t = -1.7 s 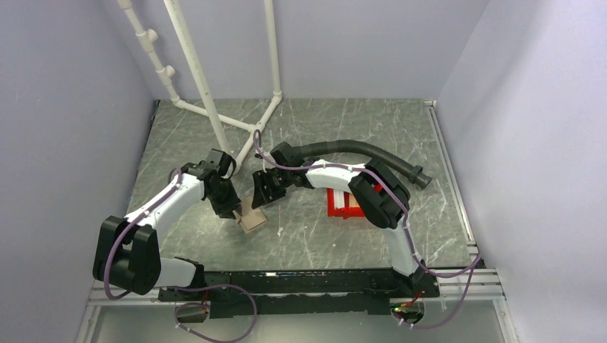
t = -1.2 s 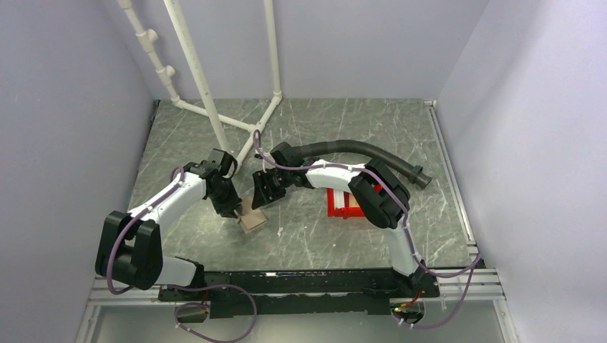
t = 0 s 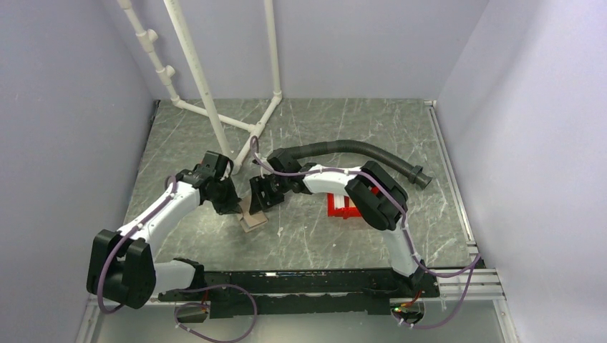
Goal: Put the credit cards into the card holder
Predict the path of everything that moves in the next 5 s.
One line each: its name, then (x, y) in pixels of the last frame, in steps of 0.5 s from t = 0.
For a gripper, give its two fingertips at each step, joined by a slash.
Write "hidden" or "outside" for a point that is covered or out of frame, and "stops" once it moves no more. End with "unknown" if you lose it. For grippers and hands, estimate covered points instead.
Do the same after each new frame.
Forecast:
tan card holder: (251, 217) (251, 217) (251, 218) (249, 219) (248, 221) (246, 225) (246, 224) (252, 219) (264, 205) (271, 203) (278, 201)
robot's left gripper: (241, 210)/(241, 210) (243, 212)/(243, 212) (245, 211)/(245, 211) (245, 211)/(245, 211) (245, 210)/(245, 210) (245, 208)/(245, 208) (222, 229)/(237, 218) (244, 224)/(249, 220) (274, 234)/(282, 226) (247, 191)/(264, 184) (267, 204)/(274, 199)
robot's right gripper: (251, 213)/(261, 209) (253, 211)/(257, 209) (253, 211)/(257, 209) (251, 212)/(255, 211) (250, 213)/(253, 212) (251, 214)/(260, 211) (251, 216)/(260, 213) (271, 234)/(278, 231) (274, 189)/(283, 188) (286, 200)/(301, 198) (275, 195)/(289, 196)

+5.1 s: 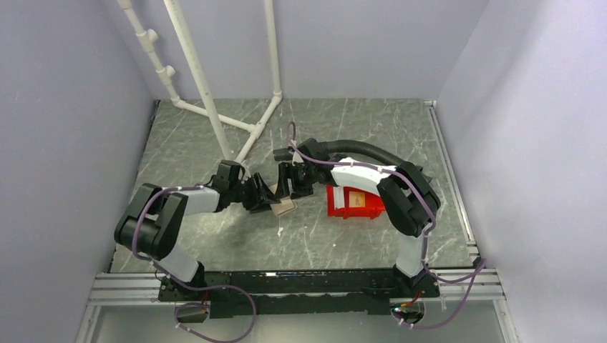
robot's left gripper: (271, 207)/(279, 201) (253, 197)/(265, 188) (256, 202)/(267, 193) (262, 196)/(265, 193) (267, 198)/(269, 196) stops
robot's right gripper: (275, 198)/(290, 198) (280, 202)/(296, 200) (288, 201)/(288, 201) (280, 204)/(281, 204) (282, 205)/(282, 205) (286, 203)/(292, 201) (283, 189)/(288, 188) (281, 192)/(286, 190) (281, 192)/(284, 191) (283, 194)/(283, 194) (278, 198)/(278, 197)

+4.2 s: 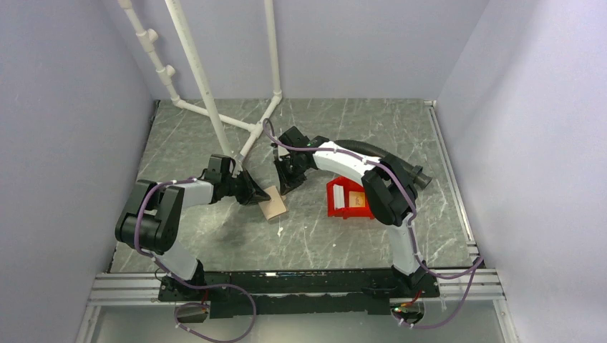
robot's left gripper: (269, 198)/(269, 197) (269, 198)/(269, 197) (269, 198)/(269, 197) (267, 198)/(270, 194) (250, 209)/(260, 200) (259, 209)/(262, 205) stops
robot's right gripper: (282, 193)/(283, 193) (283, 199)/(283, 199) (276, 199)/(276, 199) (273, 203)/(274, 203) (272, 203)/(272, 203) (272, 205)/(272, 205) (271, 205)/(271, 205) stops

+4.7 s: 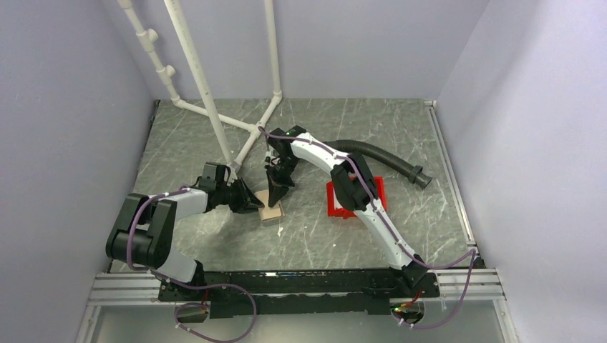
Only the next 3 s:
tan card holder: (268, 207) (268, 204) (267, 202) (266, 201) (239, 204) (216, 208) (211, 208)
red bin with cards: (355, 197) (355, 197) (355, 197) (369, 196) (387, 194) stops
robot's left gripper: (262, 207)/(264, 205) (260, 209)/(263, 206) (254, 202)/(266, 195) (294, 203)/(305, 202) (276, 200)/(282, 199) (224, 175)/(239, 167) (181, 121)/(206, 120)
robot's right gripper: (271, 207)/(271, 207) (258, 202)/(272, 202) (293, 200)/(307, 196) (318, 203)/(334, 200) (344, 197)/(360, 198) (346, 179)/(368, 178) (406, 145)/(440, 139)

